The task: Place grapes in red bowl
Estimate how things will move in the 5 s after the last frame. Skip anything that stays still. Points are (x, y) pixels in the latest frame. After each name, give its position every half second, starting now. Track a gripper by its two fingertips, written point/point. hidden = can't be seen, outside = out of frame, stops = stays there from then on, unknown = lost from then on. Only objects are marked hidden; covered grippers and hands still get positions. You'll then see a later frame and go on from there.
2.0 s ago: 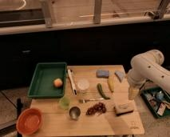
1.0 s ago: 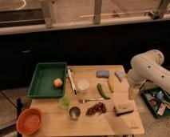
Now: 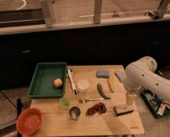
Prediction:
robot's right gripper: (129, 104)/(123, 84) (124, 107)/(116, 87) (119, 110)/(110, 91) (115, 111)/(106, 93) (112, 112)/(101, 95) (110, 112)/(99, 95) (108, 112)/(97, 96) (107, 113)/(96, 97) (106, 113)/(96, 99) (105, 113)/(96, 100) (104, 113)/(95, 101)

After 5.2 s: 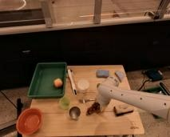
bunch of dark red grapes: (96, 108) (97, 106) (98, 105) (97, 102) (94, 100) (91, 98) (87, 97) (84, 96) (81, 95) (80, 95) (79, 94)
robot's right gripper: (102, 112)/(96, 103) (100, 108)/(97, 104) (100, 105)/(99, 103) (99, 101)/(98, 99) (96, 98)/(95, 97) (94, 97)/(92, 95) (90, 95)/(88, 94) (86, 94)/(84, 93) (83, 93)/(81, 92) (80, 93)/(78, 92) (80, 91)/(78, 91)

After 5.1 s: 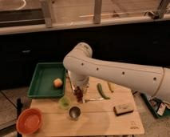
bunch of dark red grapes: (79, 94) (79, 92) (78, 90) (77, 88) (76, 85) (76, 82) (76, 78) (75, 75) (74, 72) (74, 70) (73, 68)
robot's right gripper: (80, 91)/(78, 91) (79, 90)/(77, 89) (79, 88)/(77, 88) (78, 86)/(76, 85) (77, 83)/(76, 83) (77, 80)/(75, 80) (77, 76)/(75, 76) (74, 74)/(72, 73) (74, 71)/(73, 71) (72, 70)/(70, 70) (73, 68)/(72, 68)

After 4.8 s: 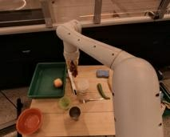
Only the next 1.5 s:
bunch of dark red grapes: (74, 69) (72, 66) (70, 66) (68, 66)
robot's right gripper: (73, 69)/(71, 69) (71, 66)/(70, 66) (72, 65)/(70, 65) (69, 65)/(67, 66)

